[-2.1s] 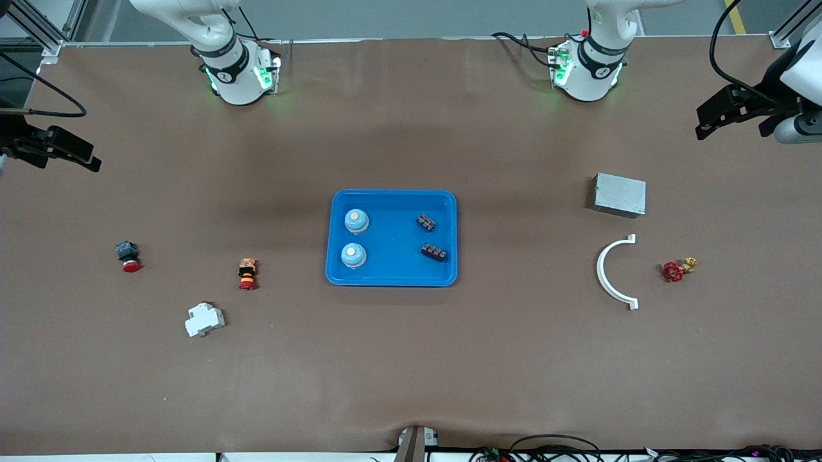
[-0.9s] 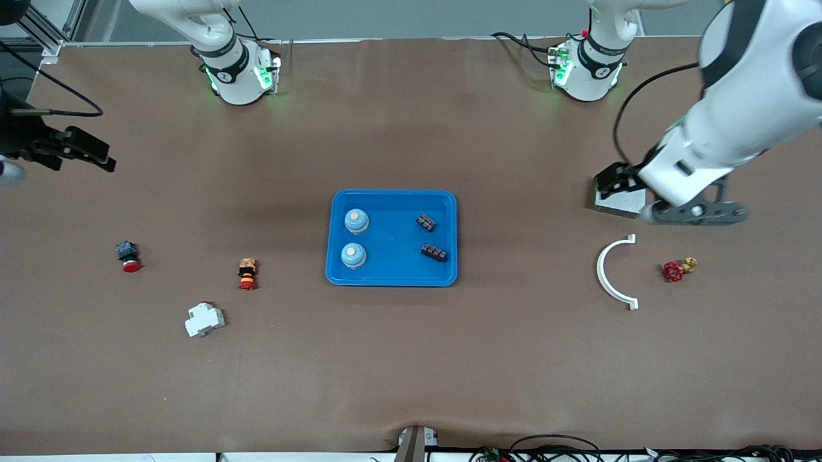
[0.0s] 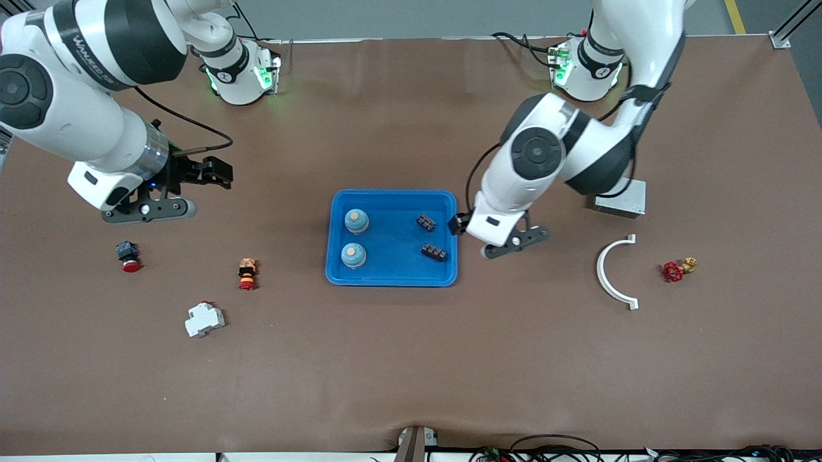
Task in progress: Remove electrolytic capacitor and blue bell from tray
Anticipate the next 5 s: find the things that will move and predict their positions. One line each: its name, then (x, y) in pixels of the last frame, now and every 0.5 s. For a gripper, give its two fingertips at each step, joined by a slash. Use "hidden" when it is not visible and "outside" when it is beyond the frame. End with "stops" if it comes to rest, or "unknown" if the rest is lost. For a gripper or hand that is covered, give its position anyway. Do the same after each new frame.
robot's left gripper: (460, 232)/(497, 219) (423, 229)/(454, 212) (414, 227)/(441, 207) (415, 230)/(438, 212) (417, 229)/(432, 217) (435, 233)/(443, 225) (489, 240)/(499, 231) (542, 253)/(550, 244) (555, 265)/(562, 256) (570, 263)/(578, 254) (574, 270)/(584, 257)
robot's right gripper: (182, 190)/(228, 184) (220, 209)/(264, 207) (282, 232)/(323, 228) (308, 245)/(345, 244) (321, 247)/(357, 249) (333, 252)/(367, 255) (333, 253)/(366, 256) (338, 252)/(371, 255) (343, 249)/(375, 251) stops

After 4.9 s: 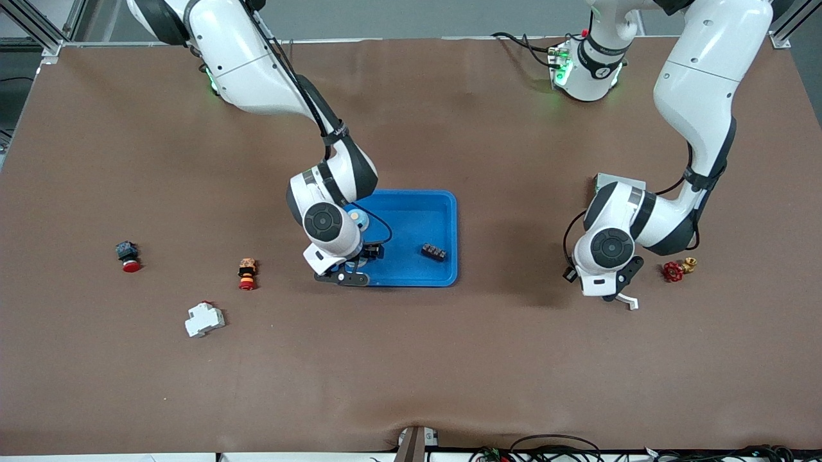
blue bell: (353, 255) (316, 253) (278, 250) (220, 236) (183, 228) (185, 229) (192, 233) (199, 238) stops
black electrolytic capacitor: (434, 253) (434, 253) (434, 253) (434, 253) (434, 253) (434, 253) (441, 257) (449, 262) (513, 262) (577, 264) (610, 266)
robot's left gripper: (575, 266)/(583, 256) (561, 287)/(578, 258) (505, 279)/(522, 249) (451, 266)/(467, 236) (438, 266)/(452, 236) (428, 258)/(443, 231) (435, 252)/(440, 241) (445, 268)/(450, 258) (509, 270)/(516, 260) (576, 270)/(586, 262) (636, 273)/(647, 266)
robot's right gripper: (344, 253)/(374, 255) (345, 253)/(368, 254) (280, 248)/(307, 244) (207, 237)/(233, 229) (167, 231)/(191, 221) (170, 233)/(194, 223) (184, 236)/(206, 226) (189, 243)/(211, 233) (189, 243)/(211, 233) (186, 235)/(215, 221) (206, 212)/(240, 205)

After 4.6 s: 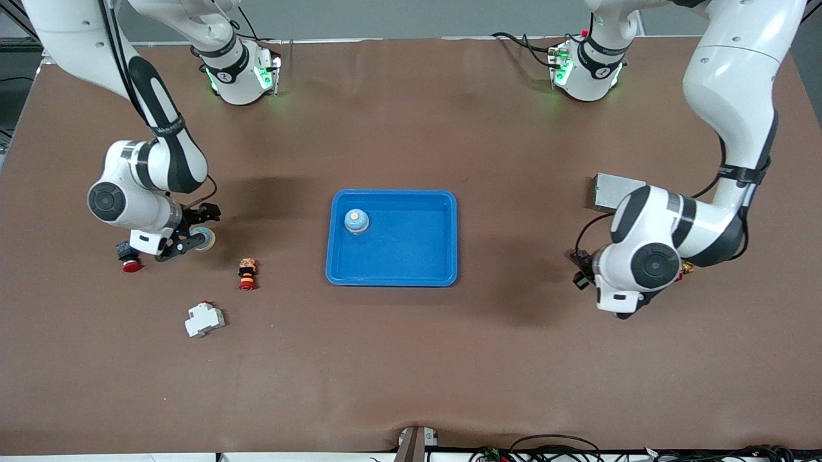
black electrolytic capacitor: (588, 264) (615, 266) (641, 268) stops
robot's left gripper: (586, 271)/(595, 263) (644, 272)/(655, 264) (638, 265)/(649, 259) (635, 276)/(647, 269) (642, 291)/(674, 273) (682, 303)/(723, 289) (713, 301)/(761, 289) (730, 268)/(781, 258) (734, 219)/(793, 209) (722, 170)/(782, 160) (711, 146)/(768, 137)
robot's right gripper: (186, 232)/(216, 218) (217, 208)/(251, 203) (284, 209)/(316, 209) (329, 215)/(360, 219) (340, 219)/(372, 222) (339, 222)/(370, 224) (341, 223)/(372, 226) (342, 225)/(374, 228) (347, 220)/(378, 223) (353, 219)/(374, 222) (349, 220)/(370, 222)

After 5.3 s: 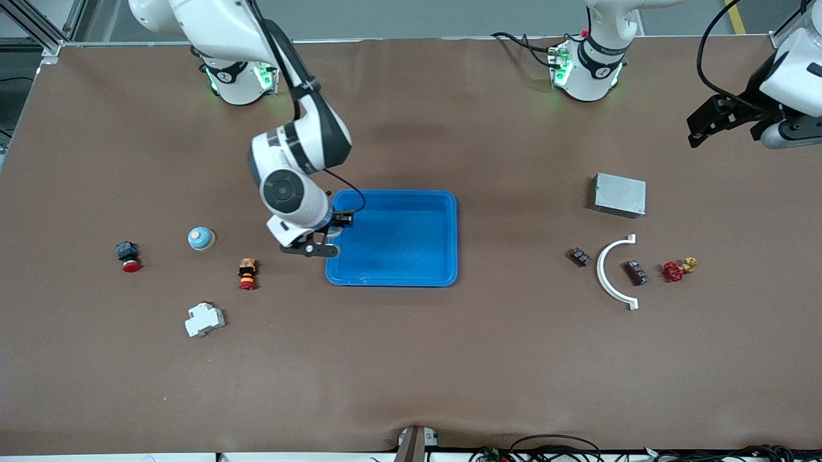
blue bell: (331, 226) (261, 239) (185, 256) (154, 277) (157, 293) (155, 302) stops
robot's left gripper: (692, 144)/(750, 137) (686, 142)/(743, 136) (682, 139)/(740, 133) (673, 135)/(731, 130) (675, 128)/(733, 122) (674, 133)/(731, 127) (688, 134)/(745, 126) stops
robot's right gripper: (319, 222)/(342, 223) (249, 238)/(275, 234) (175, 259)/(200, 248) (144, 283)/(167, 268) (148, 301)/(168, 284) (147, 312)/(165, 293) (148, 316)/(165, 297) (146, 318)/(163, 299) (141, 322)/(164, 296) (146, 314)/(170, 286) (160, 298)/(189, 277)

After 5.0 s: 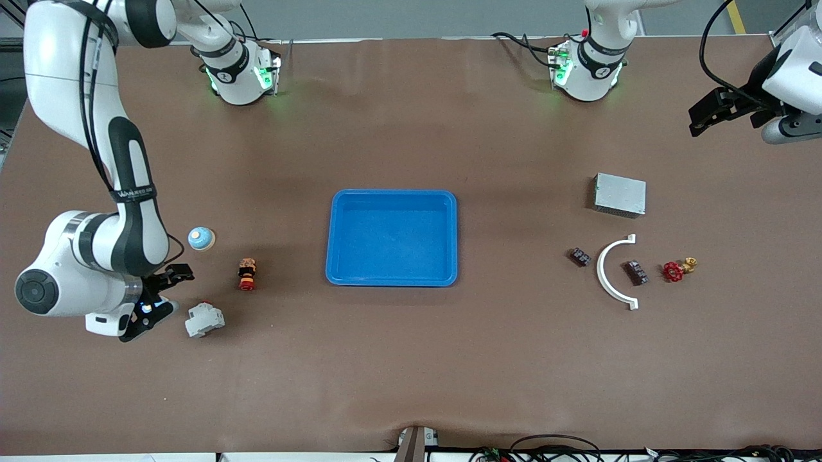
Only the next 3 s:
robot's right gripper: (160, 298)/(190, 277) (161, 279)/(195, 268) (133, 274)/(171, 263) (114, 233)/(158, 226) (91, 184)/(139, 180) (83, 156)/(132, 153) (76, 148)/(124, 147)

